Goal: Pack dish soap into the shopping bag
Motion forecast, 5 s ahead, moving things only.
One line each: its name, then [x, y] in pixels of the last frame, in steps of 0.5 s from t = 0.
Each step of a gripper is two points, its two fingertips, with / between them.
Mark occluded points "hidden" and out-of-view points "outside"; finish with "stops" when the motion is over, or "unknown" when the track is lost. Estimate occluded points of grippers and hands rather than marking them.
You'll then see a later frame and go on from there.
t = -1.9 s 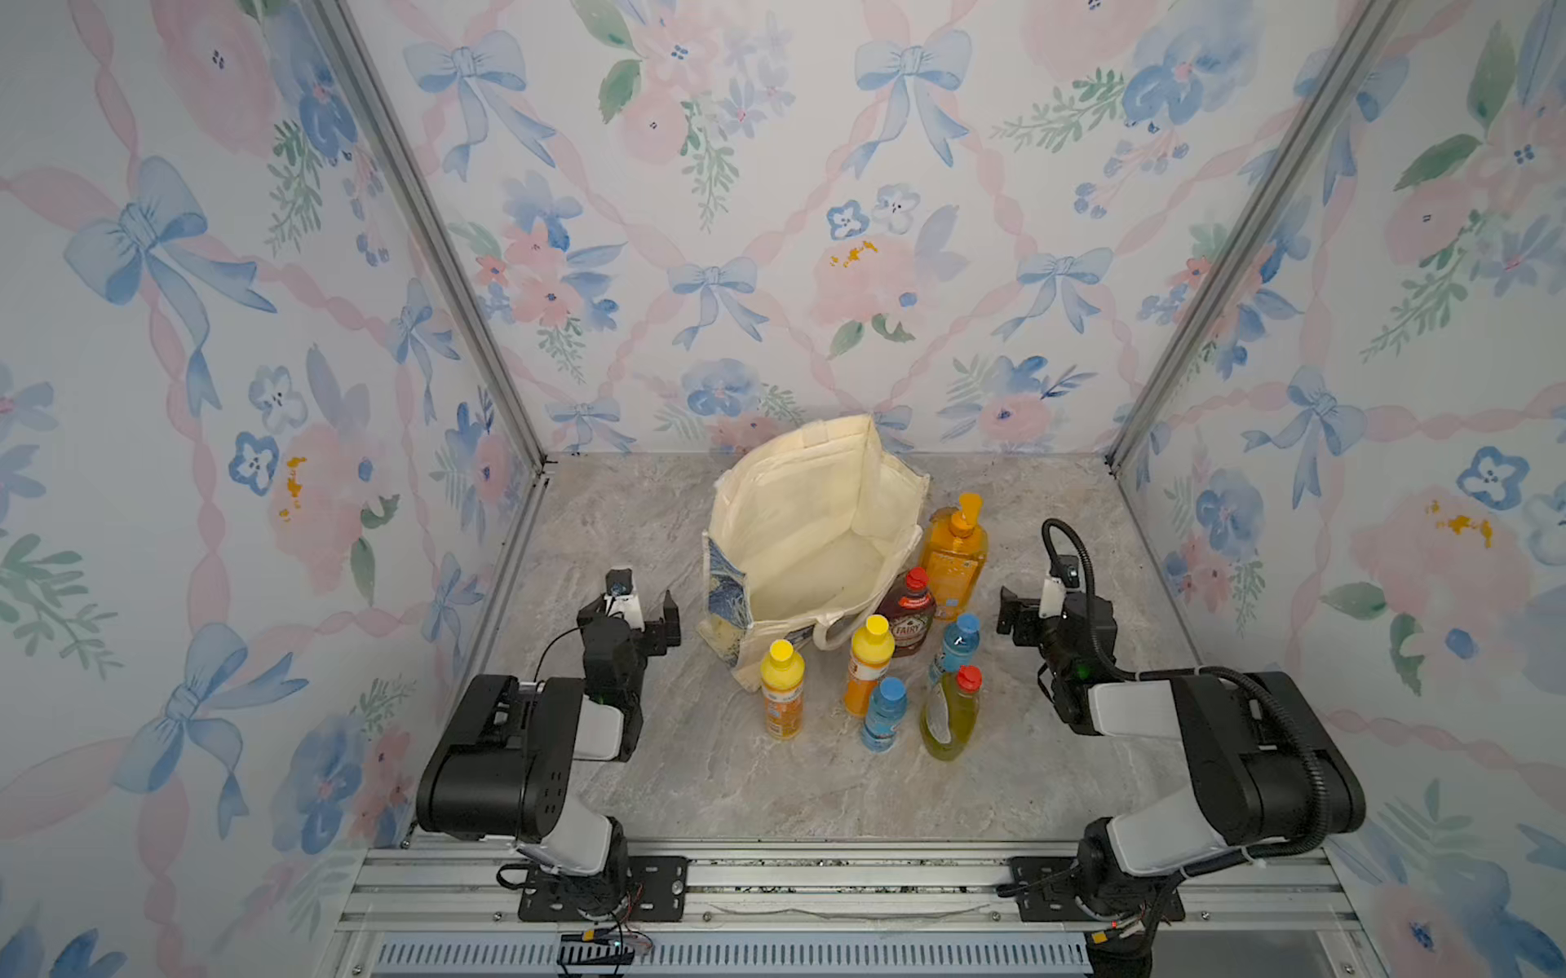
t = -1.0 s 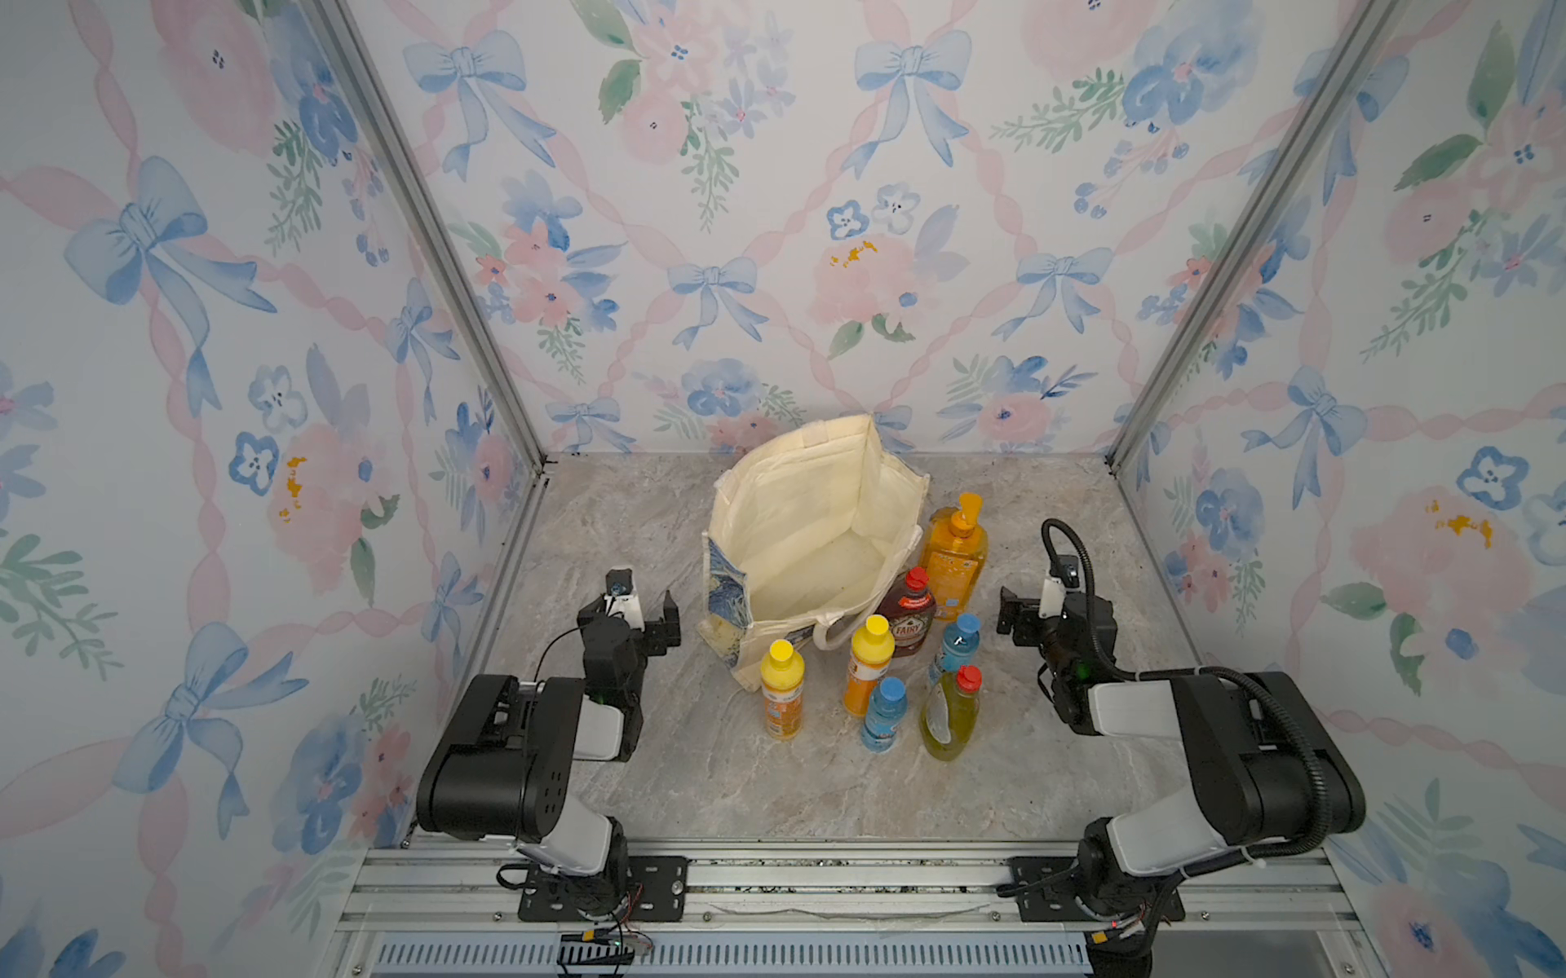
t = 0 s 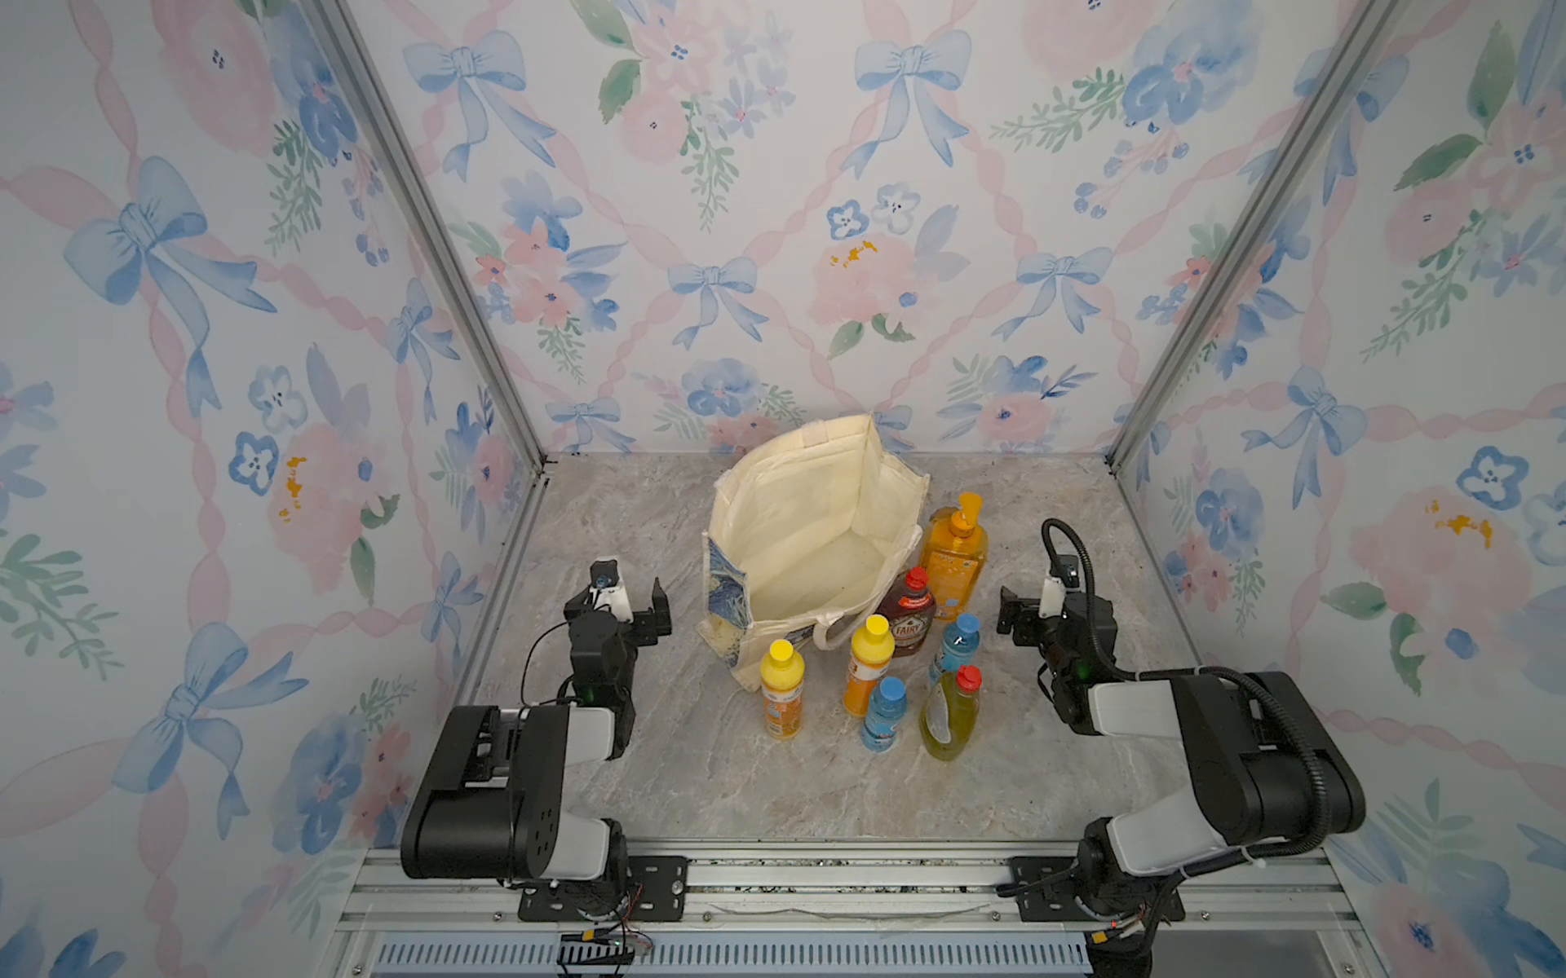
robot's left gripper: [597, 586]/[658, 582] [559, 573]/[624, 554] [543, 580]/[602, 547] [581, 549]/[638, 520] [612, 523]/[668, 499] [617, 520]/[674, 497] [618, 515]/[675, 492] [618, 512]/[677, 490] [616, 514]/[676, 493] [615, 513]/[675, 492] [624, 498]/[684, 478]
robot's right gripper: [1005, 591]/[1063, 593] [1039, 559]/[1103, 567] [1005, 564]/[1074, 564] [961, 541]/[1026, 538] [935, 505]/[995, 504] [952, 513]/[993, 513] [978, 508]/[1011, 508] [941, 509]/[974, 505] [940, 527]/[993, 520] [935, 530]/[983, 525] [933, 521]/[978, 514]

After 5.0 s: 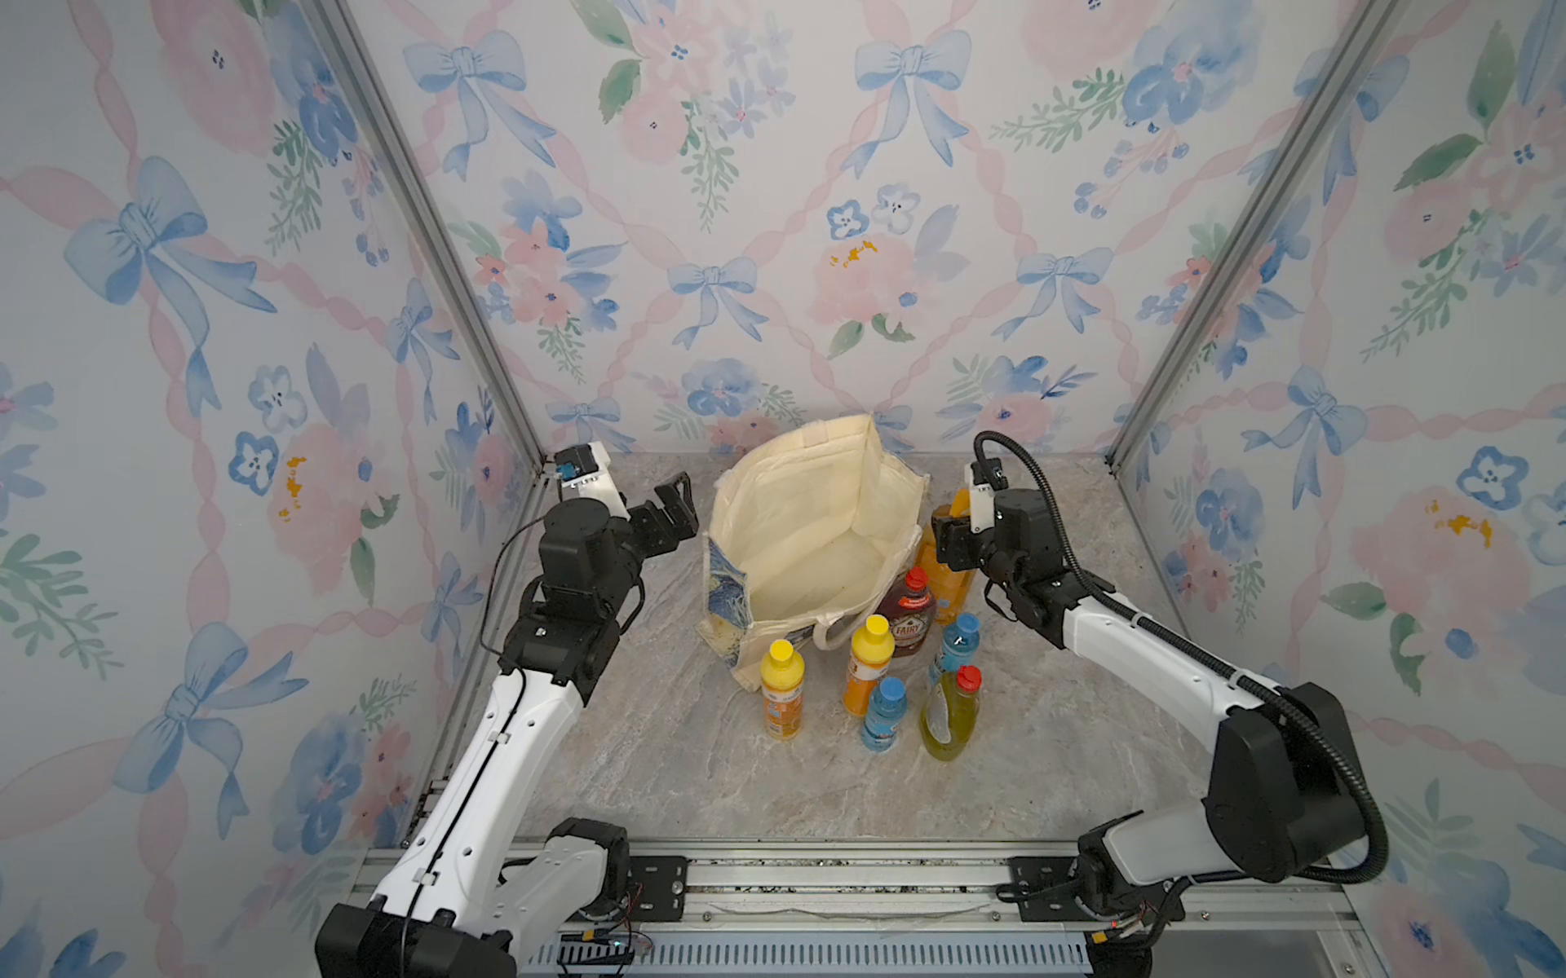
large orange dish soap bottle: [947, 555] [945, 557] [944, 560] [968, 573] [999, 529] [997, 430] [882, 407] [821, 482] [841, 491] [824, 513] [819, 508]
robot's left gripper: [626, 497]/[686, 477] [655, 481]/[715, 468] [680, 468]/[740, 460] [711, 464]/[768, 472] [739, 467]/[759, 471] [754, 470]/[756, 470] stops
robot's right gripper: [933, 521]/[978, 514] [931, 521]/[965, 512] [939, 521]/[958, 515] [961, 527]/[981, 522] [994, 483]/[1017, 478] [1010, 354]/[1038, 347] [857, 344]/[881, 332] [801, 434]/[819, 422] [824, 445]/[839, 435] [802, 478]/[815, 466] [797, 474]/[810, 462]

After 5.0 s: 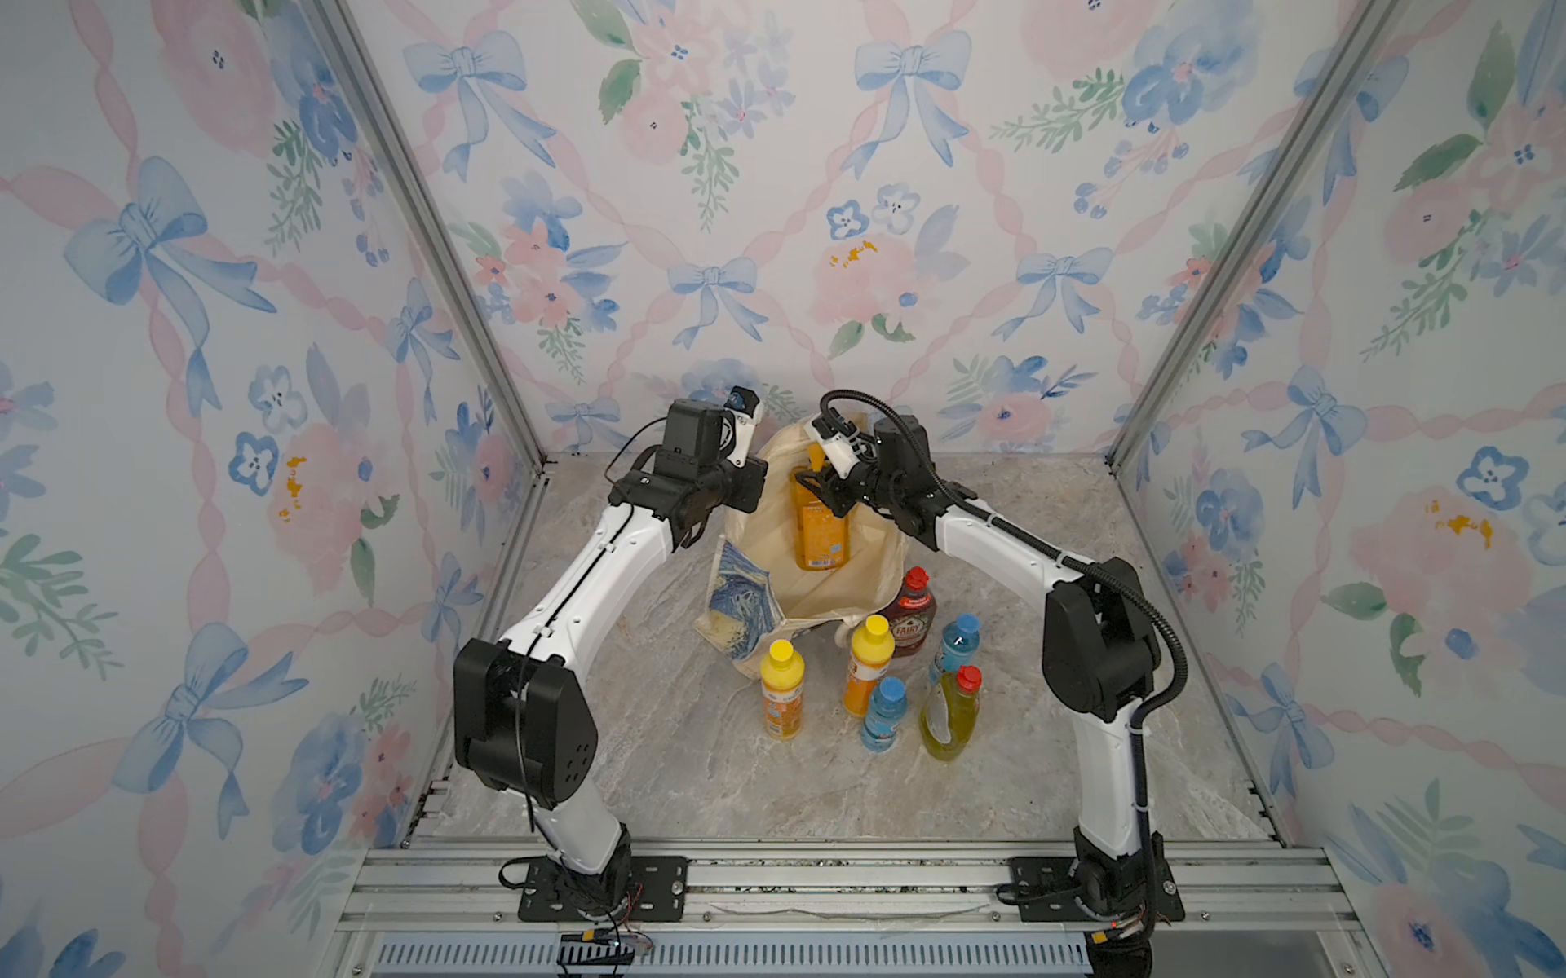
large orange dish soap bottle: [820, 509] [807, 506] [803, 504] [804, 504] [805, 504] [805, 494] [782, 494] [773, 497] [803, 482] [815, 482] [818, 483]
robot's left gripper: [756, 468]/[758, 469] [760, 470]/[762, 471] [763, 471]/[765, 472] [709, 471]/[774, 480] [695, 511]/[760, 514] [727, 528]/[740, 527] [717, 533]/[722, 532] [714, 530]/[718, 529] [698, 524]/[702, 523] stops
robot's right gripper: [798, 474]/[810, 462] [786, 474]/[798, 461] [782, 469]/[795, 457] [785, 467]/[798, 455] [787, 474]/[801, 462] [791, 456]/[806, 445] [781, 456]/[795, 445] [758, 465]/[772, 452] [783, 446]/[798, 434] [792, 438]/[810, 429] [800, 435]/[836, 423]

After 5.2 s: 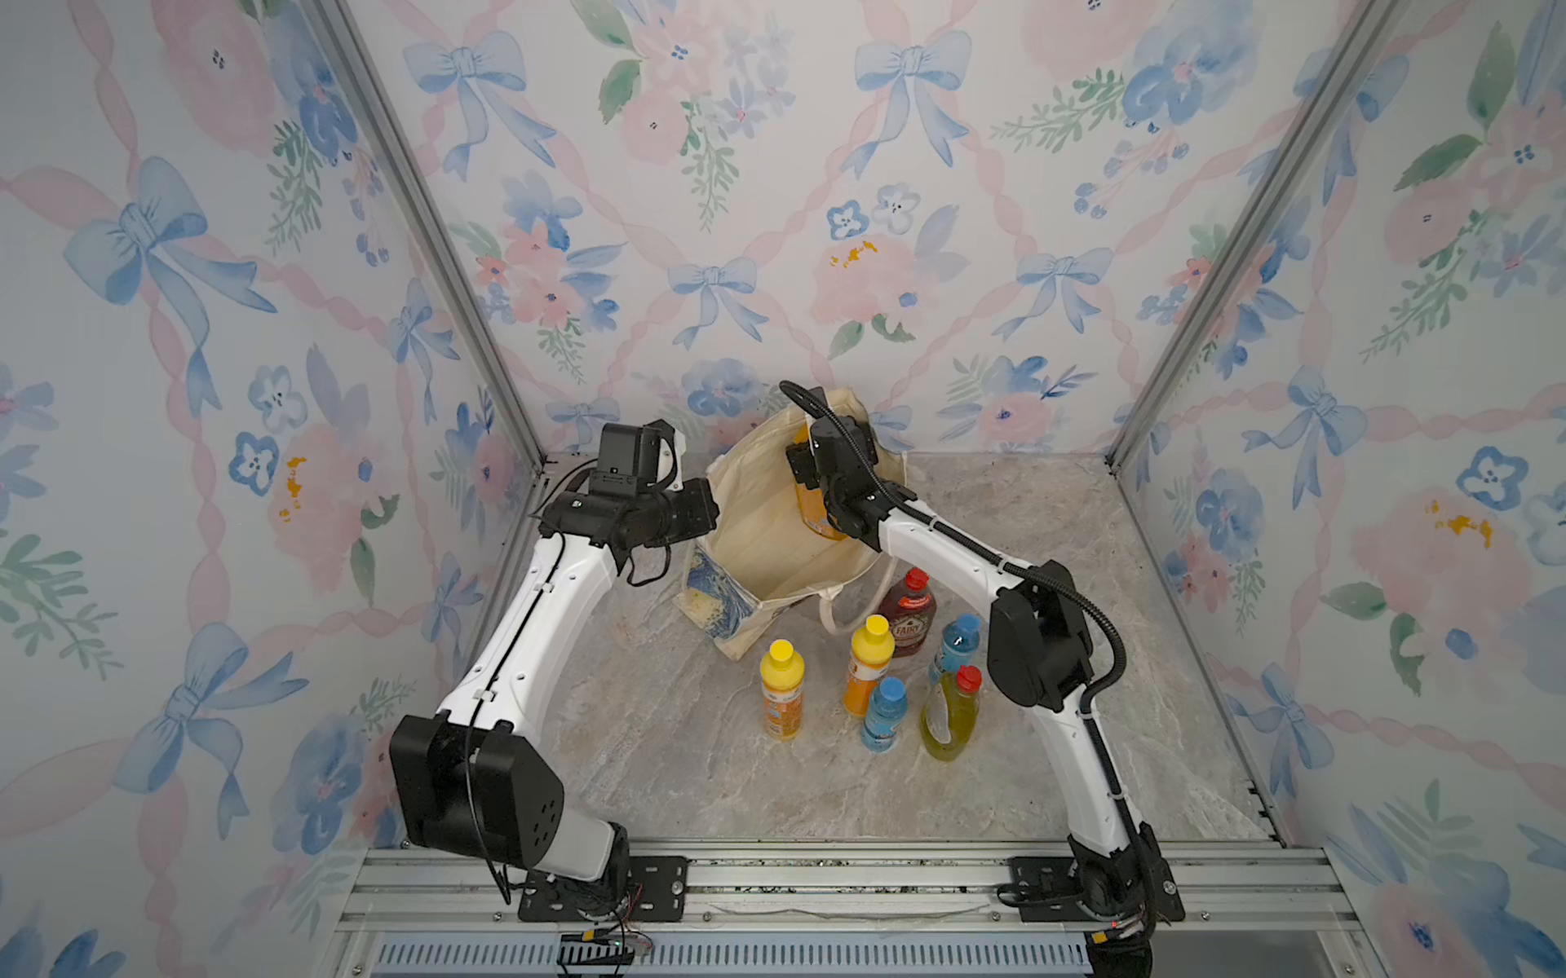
robot's right gripper: [803, 439]/[851, 423] [809, 431]/[855, 417] [801, 429]/[855, 410] [818, 401]/[877, 384] [805, 390]/[857, 377] [797, 443]/[839, 432] [793, 455]/[812, 450] [799, 449]/[815, 443] [807, 432]/[823, 426] [815, 426]/[831, 420] [809, 429]/[839, 418]

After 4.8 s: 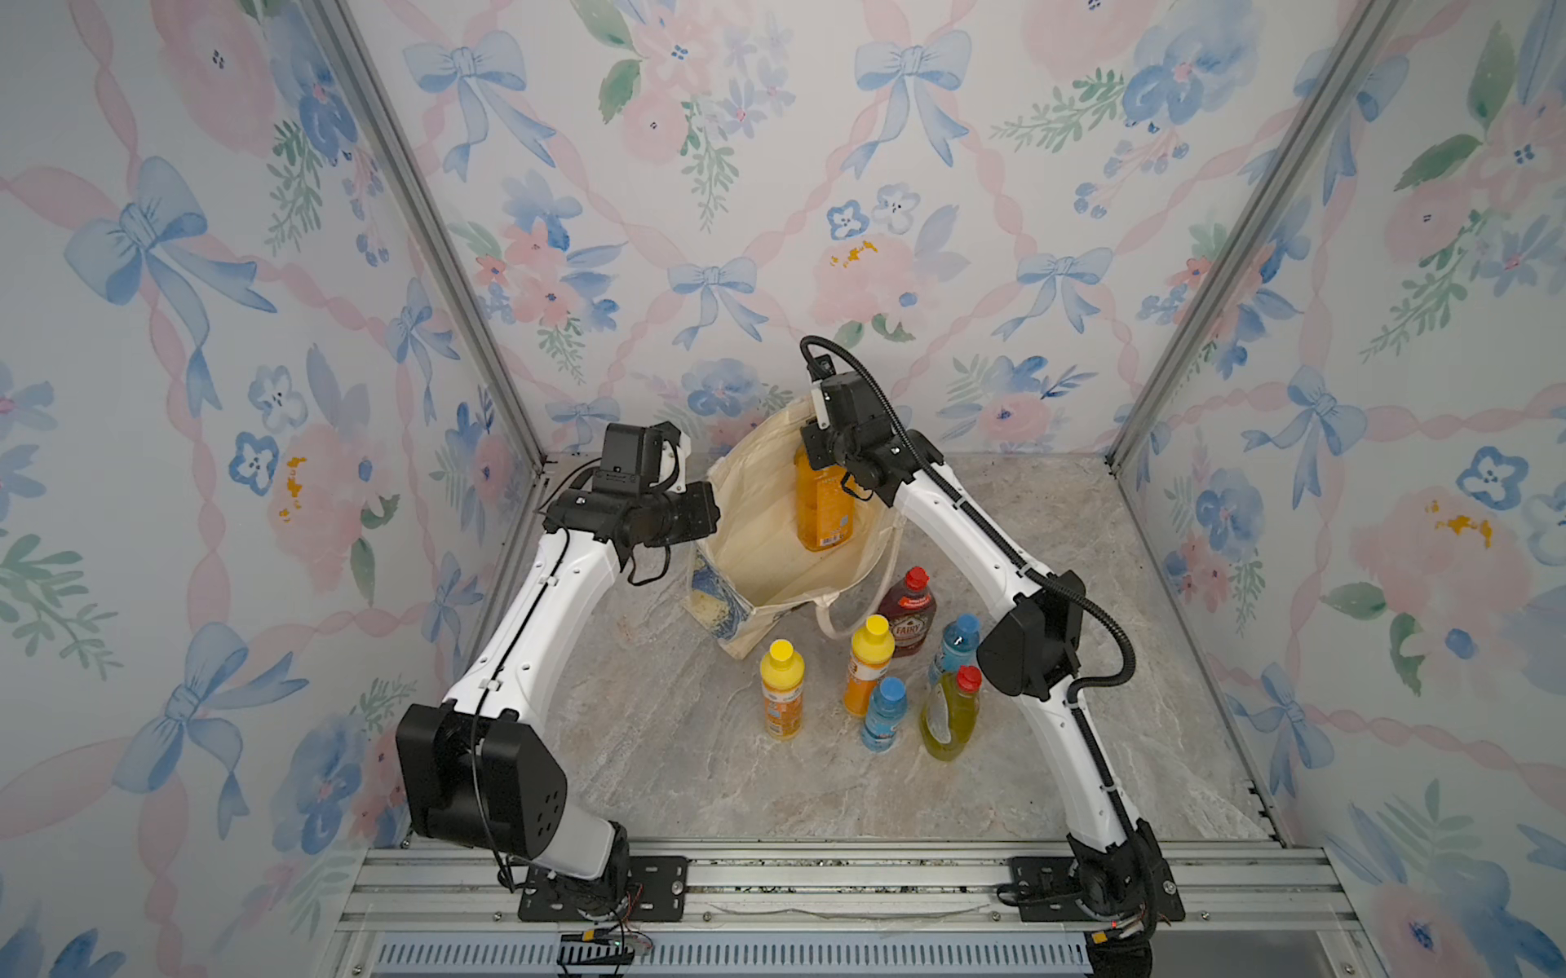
small blue-capped bottle: [954, 650] [954, 650] [954, 650] [954, 650] [954, 650] [954, 650] [954, 650] [954, 650] [954, 650] [968, 647] [1001, 542]
robot's right gripper: [815, 425]/[830, 420] [807, 423]/[850, 406] [830, 403]/[880, 387] [918, 524]/[972, 514] [989, 603]/[1042, 609] [949, 610]/[1000, 616] [937, 633]/[985, 636] [940, 644]/[983, 646] [938, 641]/[975, 643] [954, 646]/[984, 645] [994, 534]/[1028, 532]

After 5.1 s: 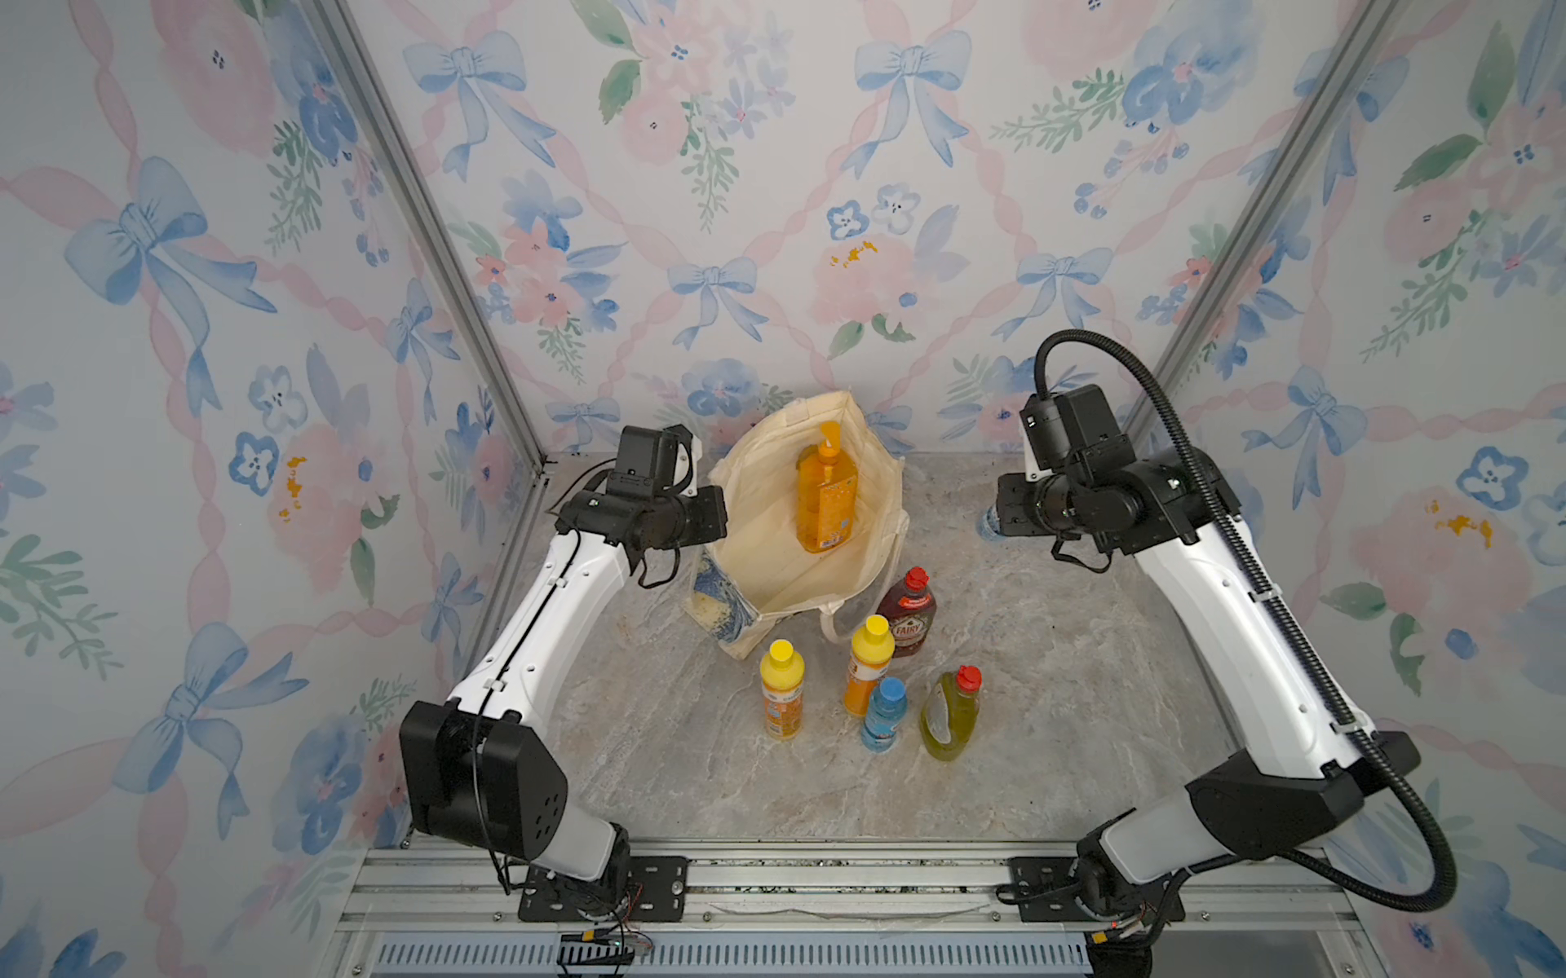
small blue-capped bottle: [1008, 516] [891, 472] [869, 490] [847, 509] [844, 506] [832, 516] [800, 520] [793, 530] stops
robot's right gripper: [1000, 505]/[1035, 503] [886, 461]/[916, 452] [838, 497]/[862, 485] [838, 502]/[861, 491] [837, 496]/[860, 486] [819, 511]/[841, 498] [788, 510]/[809, 497] [784, 521]/[805, 508] stops

